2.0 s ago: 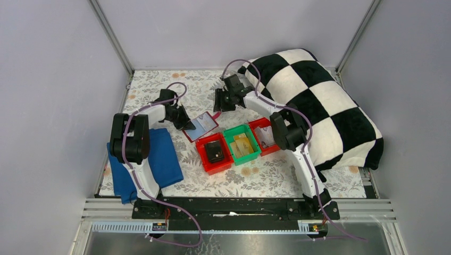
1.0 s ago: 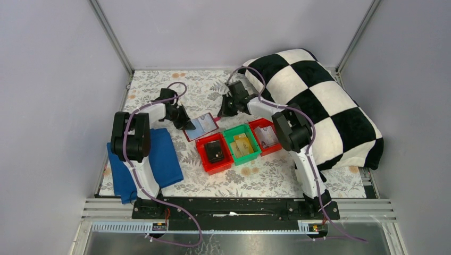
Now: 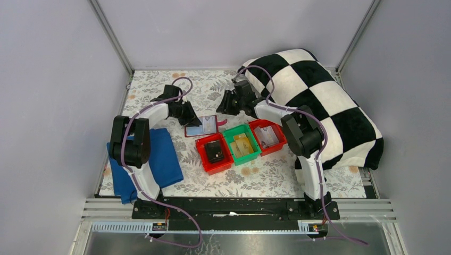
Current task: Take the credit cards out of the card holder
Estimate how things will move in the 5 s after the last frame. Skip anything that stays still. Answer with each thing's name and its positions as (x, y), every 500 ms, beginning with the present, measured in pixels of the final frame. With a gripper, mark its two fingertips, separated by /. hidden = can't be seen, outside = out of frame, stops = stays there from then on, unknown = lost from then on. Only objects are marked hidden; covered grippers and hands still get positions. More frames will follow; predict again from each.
robot's right gripper: (217, 111)/(221, 112) (210, 116)/(213, 116) (210, 119)/(214, 120) (210, 120)/(214, 121) (210, 122)/(214, 122) stops

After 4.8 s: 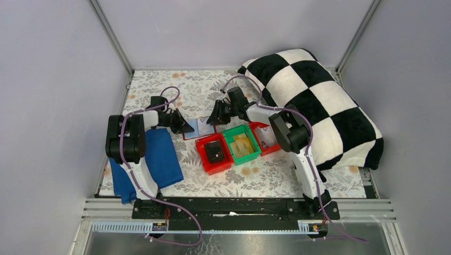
robot's left gripper: (194, 130)/(194, 130) (197, 127)/(198, 126) (199, 130)/(200, 129) (200, 129)/(200, 129) (199, 130)/(199, 130) (195, 129)/(195, 129) (197, 128)/(197, 128) (200, 119)/(200, 119) stops

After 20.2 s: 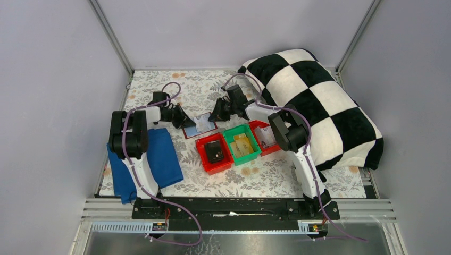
robot's left gripper: (196, 124)/(196, 124) (196, 124)/(196, 124) (195, 124)/(195, 124) (195, 125)/(195, 125) (195, 125)/(195, 125) (195, 125)/(195, 125) (193, 126)/(193, 126) (189, 130)/(193, 125) (192, 131)/(198, 124) (194, 130)/(199, 124) (197, 128)/(197, 127)

